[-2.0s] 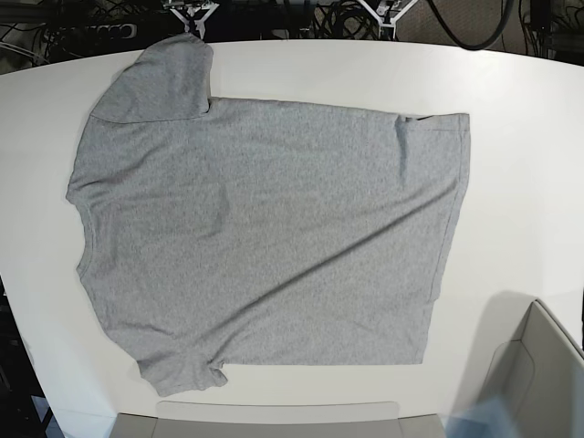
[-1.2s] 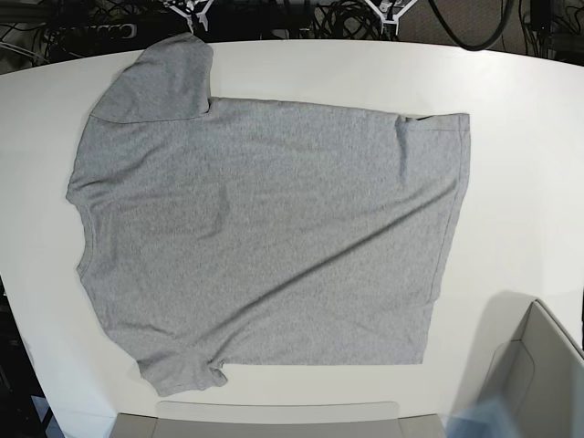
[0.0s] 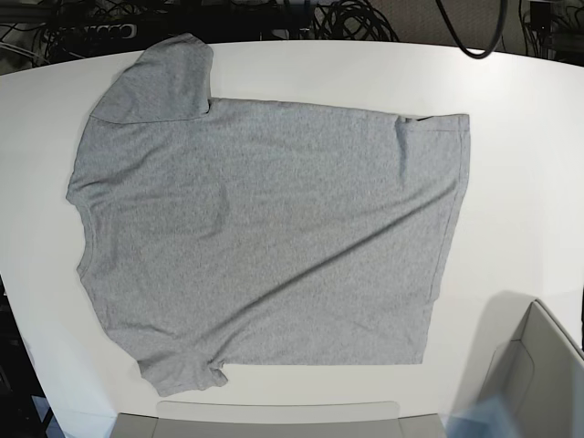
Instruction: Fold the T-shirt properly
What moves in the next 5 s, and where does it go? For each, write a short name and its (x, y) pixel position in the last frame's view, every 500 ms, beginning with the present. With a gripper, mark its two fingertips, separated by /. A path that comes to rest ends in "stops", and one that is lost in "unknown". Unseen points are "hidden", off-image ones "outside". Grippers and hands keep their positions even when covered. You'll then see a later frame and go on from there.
robot's left gripper: outside (525, 62)/(524, 62) (555, 141)/(547, 142) (498, 158)/(478, 156) (461, 156)/(443, 149) (450, 152)/(432, 146) (453, 157)/(435, 151) (484, 135)/(471, 139) (477, 128)/(468, 135) (451, 128)/(441, 133) (441, 129)/(440, 129)
robot's right gripper: outside (165, 42)/(165, 43) (150, 84)/(150, 84) (163, 115)/(146, 118) (123, 75)/(109, 71) (110, 76)/(100, 70) (125, 86)/(115, 80) (129, 88)/(119, 83) (140, 91)/(130, 86) (161, 90)/(151, 86) (149, 88)/(149, 88)

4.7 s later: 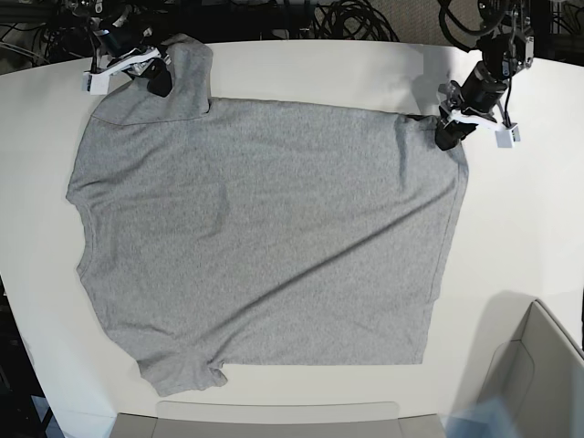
gray T-shirt: (255, 225) (261, 218) (276, 209) (270, 224) (271, 239) (274, 248) (275, 254) stops
robot's left gripper: (444, 131)/(437, 135) (457, 116)/(455, 117) (483, 109)/(482, 109) (477, 144)/(475, 145) (473, 168)/(471, 169) (473, 198)/(472, 199) (468, 226)/(467, 227) (470, 219)/(469, 220) (480, 235)/(470, 240) (472, 195)/(461, 199) (472, 197)/(461, 203)
robot's right gripper: (161, 92)/(151, 89) (131, 93)/(130, 93) (107, 96)/(106, 95) (96, 138)/(95, 138) (114, 164)/(113, 164) (116, 205)/(115, 205) (120, 227)/(119, 227) (129, 244)/(128, 244) (127, 261)/(106, 263) (104, 215)/(85, 213) (105, 185)/(88, 181)

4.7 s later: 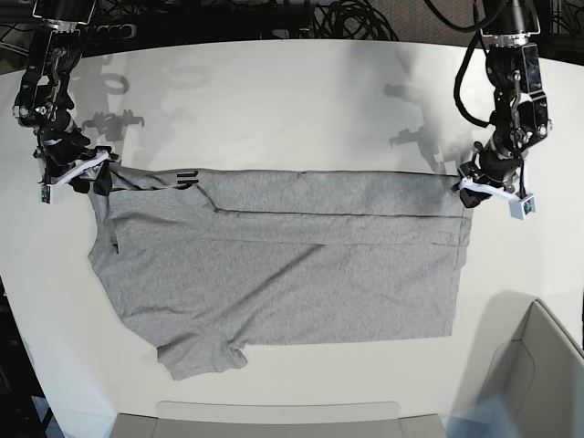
gray T-shirt: (276, 257) (276, 257) (276, 257) (273, 248) (272, 211) (278, 175) (278, 174) (278, 174) (278, 174) (281, 174) (284, 173)
robot's left gripper: (470, 193)/(460, 197) (462, 186)/(450, 191) (459, 191)/(453, 194) (454, 175)/(452, 175) (467, 120)/(466, 120) (476, 89)/(475, 90) (479, 103)/(470, 106) (484, 126)/(475, 127) (457, 191)/(455, 192) stops
robot's right gripper: (104, 192)/(87, 189) (89, 191)/(73, 186) (108, 189)/(92, 185) (98, 176)/(95, 175) (85, 122)/(82, 121) (90, 100)/(87, 100) (99, 112)/(83, 113) (60, 144)/(42, 144) (138, 251)/(120, 255) (141, 224)/(124, 226) (143, 274)/(123, 278)

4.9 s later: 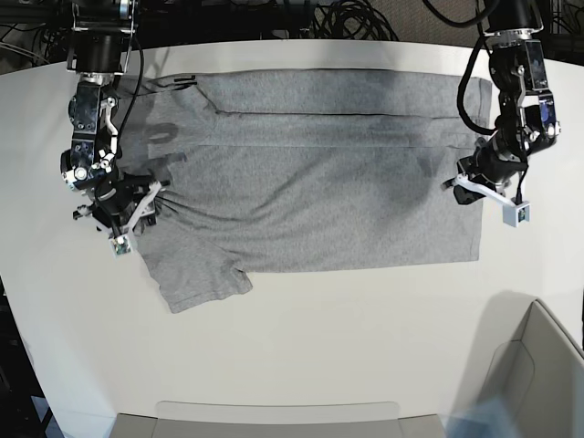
gray T-shirt: (284, 173) (284, 173) (284, 173) (284, 173) (285, 172) (285, 172) (284, 172) (283, 175) (283, 172) (286, 162) (287, 152)
robot's left gripper: (458, 192)/(455, 193) (457, 193)/(455, 193) (447, 190)/(444, 191) (469, 228)/(458, 234) (477, 241)/(466, 247) (466, 242)/(455, 247) (451, 247)/(449, 247) (461, 256)/(460, 256) (465, 240)/(463, 240) (465, 230)/(464, 230) (469, 198)/(468, 198)
robot's right gripper: (148, 234)/(130, 238) (143, 301)/(126, 301) (168, 279)/(152, 279) (185, 279)/(169, 278) (188, 276)/(172, 277) (186, 276)/(170, 277) (177, 279)/(176, 279) (170, 300)/(169, 300) (175, 275)/(174, 275) (151, 269)/(149, 269) (138, 228)/(136, 228)

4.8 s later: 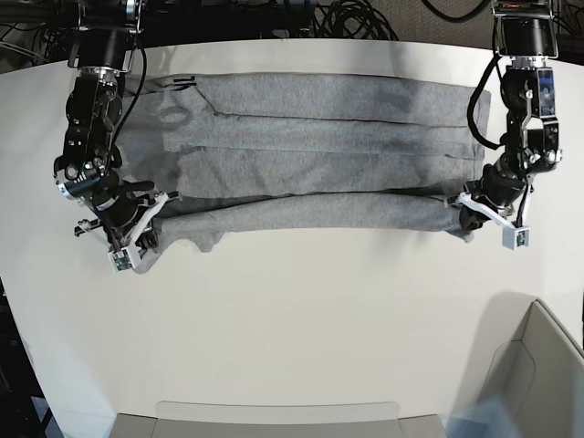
gray T-shirt: (288, 156) (285, 147) (281, 138) (278, 130) (278, 130) (280, 132) (282, 134) (283, 135) (281, 134) (292, 134) (292, 134)
robot's left gripper: (458, 219)/(456, 219) (473, 190)/(471, 190) (467, 162)/(465, 162) (465, 137)/(463, 137) (479, 143)/(465, 142) (472, 136)/(459, 138) (484, 133)/(470, 135) (461, 129)/(449, 132) (439, 130)/(437, 130) (490, 146)/(489, 147) (490, 148)/(488, 149)
robot's right gripper: (147, 243)/(145, 243) (125, 212)/(124, 213) (132, 171)/(130, 171) (124, 139)/(123, 140) (133, 137)/(116, 141) (129, 133)/(113, 137) (142, 138)/(126, 143) stops

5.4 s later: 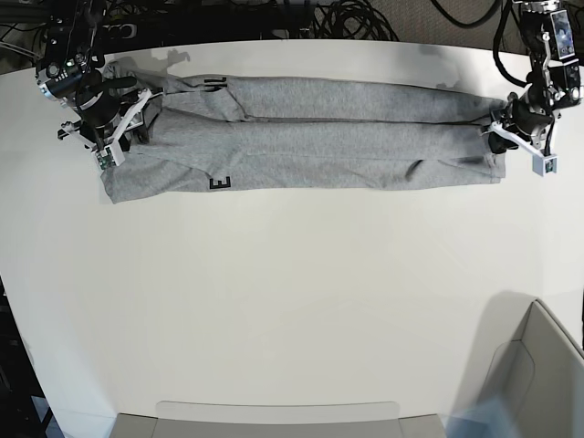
gray T-shirt: (292, 134) (292, 134) (292, 134) (290, 135) (289, 136) (293, 135) (293, 134) (289, 133) (285, 133) (281, 132) (277, 132)
robot's left gripper: (500, 141)/(489, 142) (505, 134)/(494, 137) (505, 131)/(491, 135) (498, 129)/(484, 132) (473, 123)/(462, 121) (483, 127)/(481, 126) (521, 153)/(518, 153) (479, 147)/(476, 146) (397, 118)/(394, 117) (350, 129)/(347, 128) (340, 132)/(327, 129)

